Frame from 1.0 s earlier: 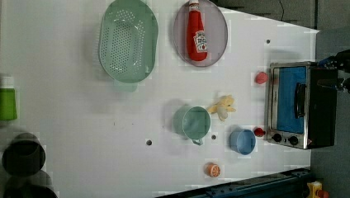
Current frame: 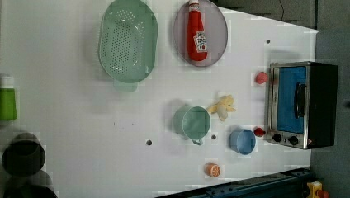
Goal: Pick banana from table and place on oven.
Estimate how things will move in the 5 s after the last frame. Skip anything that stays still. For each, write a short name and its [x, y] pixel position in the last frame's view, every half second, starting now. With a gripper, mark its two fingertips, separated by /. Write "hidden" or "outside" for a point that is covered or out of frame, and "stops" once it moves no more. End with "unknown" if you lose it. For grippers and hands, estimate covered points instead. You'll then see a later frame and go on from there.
peeled toy banana: [223, 107] [223, 107] [223, 107] [223, 107] [230, 105] [240, 103] [259, 102] [294, 101] [329, 101] [330, 111] [322, 111]
black robot gripper: outside [261, 96]/[276, 115] [244, 90]/[257, 109] [222, 100]/[235, 115] [226, 100]/[238, 113] [235, 98]/[247, 108] [256, 96]/[267, 105] [292, 96]/[303, 105] [328, 95]/[338, 106] [330, 104]/[339, 114] [323, 99]/[332, 115]

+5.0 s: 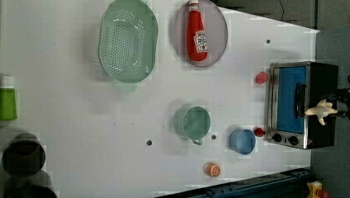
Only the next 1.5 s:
black robot gripper: [323, 98]/[332, 115] [321, 90]/[326, 103] [319, 82]/[321, 92] [318, 75]/[316, 82]

